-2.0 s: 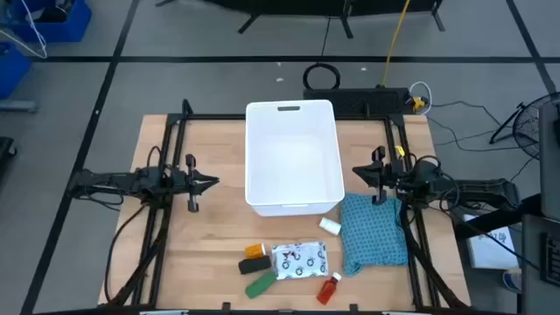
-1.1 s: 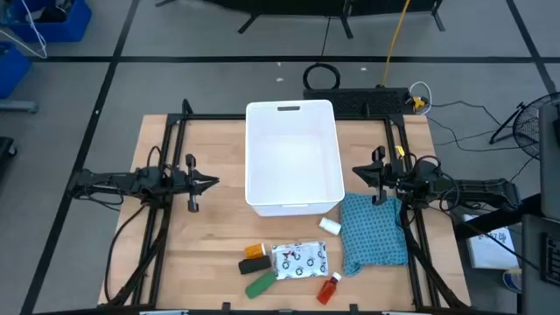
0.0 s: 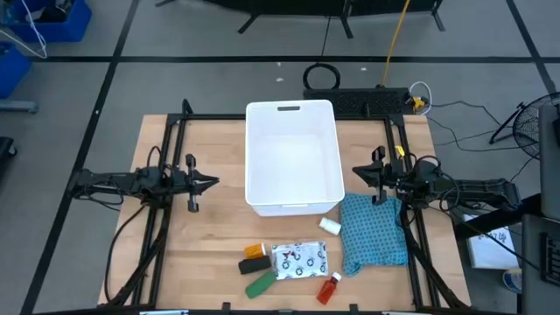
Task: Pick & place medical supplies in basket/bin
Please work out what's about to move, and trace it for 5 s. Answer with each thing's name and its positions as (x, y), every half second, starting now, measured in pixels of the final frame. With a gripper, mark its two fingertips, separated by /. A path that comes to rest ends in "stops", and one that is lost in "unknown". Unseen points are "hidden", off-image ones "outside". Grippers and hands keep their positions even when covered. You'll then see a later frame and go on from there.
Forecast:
robot's left gripper: (219, 179)/(219, 181) (219, 179)/(219, 181) (219, 179)/(219, 181) (219, 179)/(219, 181) (218, 182)/(218, 184) (212, 186)/(212, 188) (209, 191)/(209, 193) (219, 184)/(219, 186) (232, 201)/(232, 203) (246, 239)/(247, 245) (251, 259)/(254, 279)

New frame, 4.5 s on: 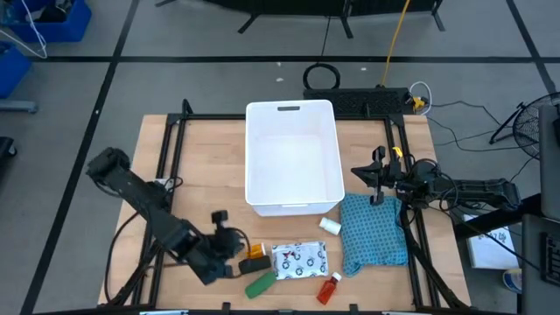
black bandage roll: (255, 264) (255, 264) (255, 264) (255, 265) (255, 266) (253, 262) (224, 208) (207, 155) (283, 135) (302, 155) (300, 161)
robot's left gripper: (246, 239)/(247, 245) (251, 259)/(254, 279) (242, 256)/(247, 276) (245, 255)/(249, 274) (244, 261)/(246, 272) (243, 258)/(243, 264) (220, 205)/(221, 211) (210, 154)/(212, 159) (275, 121)/(277, 126) (290, 158)/(291, 161) (289, 160)/(290, 167)
robot's right gripper: (351, 172)/(351, 172) (351, 170)/(351, 170) (351, 166)/(351, 166) (351, 167)/(351, 167) (351, 167)/(351, 167) (351, 167)/(351, 167) (351, 167)/(351, 167) (352, 165)/(352, 165) (364, 158)/(364, 158) stops

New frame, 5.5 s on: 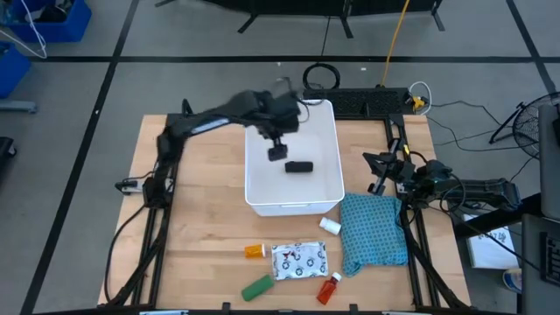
robot's left gripper: (279, 129)/(282, 150) (233, 149)/(234, 152) (236, 174)/(236, 174) stops
robot's right gripper: (362, 156)/(362, 156) (360, 157)/(360, 157) (358, 159)/(358, 159) (362, 155)/(362, 155) (339, 185)/(339, 182) (330, 238)/(336, 221) (334, 254)/(338, 237) (330, 240)/(336, 225) (327, 237)/(333, 224) (328, 239)/(333, 227) (328, 250)/(328, 236)

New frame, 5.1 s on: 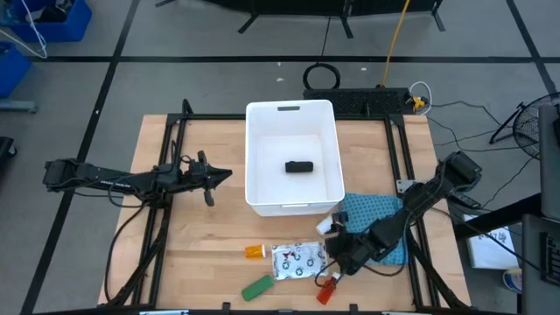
white pill bottle: (326, 225) (327, 227) (327, 227) (325, 230) (323, 225) (343, 194) (331, 164) hidden (292, 164) hidden hidden
robot's right gripper: (326, 248)/(325, 234) (325, 235)/(321, 222) (326, 235)/(321, 223) (320, 240)/(317, 231) (311, 225)/(310, 213) (352, 202)/(350, 189) (335, 177)/(336, 164) (297, 132)/(297, 123) (288, 161)/(285, 154) (289, 173)/(285, 165) (290, 173)/(285, 160)

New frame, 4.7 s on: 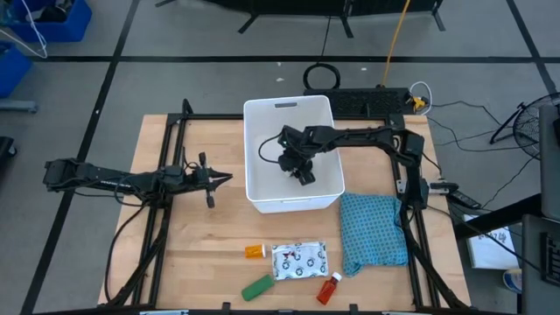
robot's left gripper: (233, 175)/(233, 177) (233, 176)/(233, 177) (233, 176)/(233, 178) (233, 175)/(233, 176) (230, 160)/(231, 161) (237, 152)/(238, 153) (248, 151)/(249, 153) (252, 153)/(253, 154) (250, 152)/(251, 153) (238, 148)/(239, 150) (240, 155)/(241, 157)
robot's right gripper: (289, 174)/(285, 164) (289, 173)/(284, 158) (293, 158)/(290, 141) (343, 133)/(349, 121) (360, 159)/(362, 157) (347, 169)/(347, 169) (332, 182)/(332, 182) (327, 188)/(327, 188) (331, 186)/(331, 186) (345, 184)/(345, 184) (351, 197)/(351, 197)

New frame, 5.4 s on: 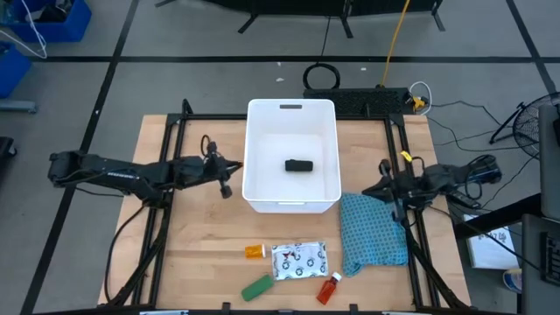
orange pill bottle with white cap: (255, 251) (255, 251) (255, 251) (255, 251) (255, 251) (255, 251) (255, 251) (255, 251) (232, 228) (217, 191) (220, 172)
robot's left gripper: (244, 164)/(245, 165) (245, 177)/(245, 179) (245, 192)/(245, 194) (254, 231)/(255, 233) (256, 247)/(255, 261) (256, 244)/(255, 264) (256, 243)/(255, 258) (255, 247)/(253, 255) (234, 222)/(233, 233) (218, 190)/(217, 200) (227, 161)/(229, 170)
robot's right gripper: (364, 192)/(364, 192) (357, 195)/(357, 195) (361, 202)/(361, 202) stops

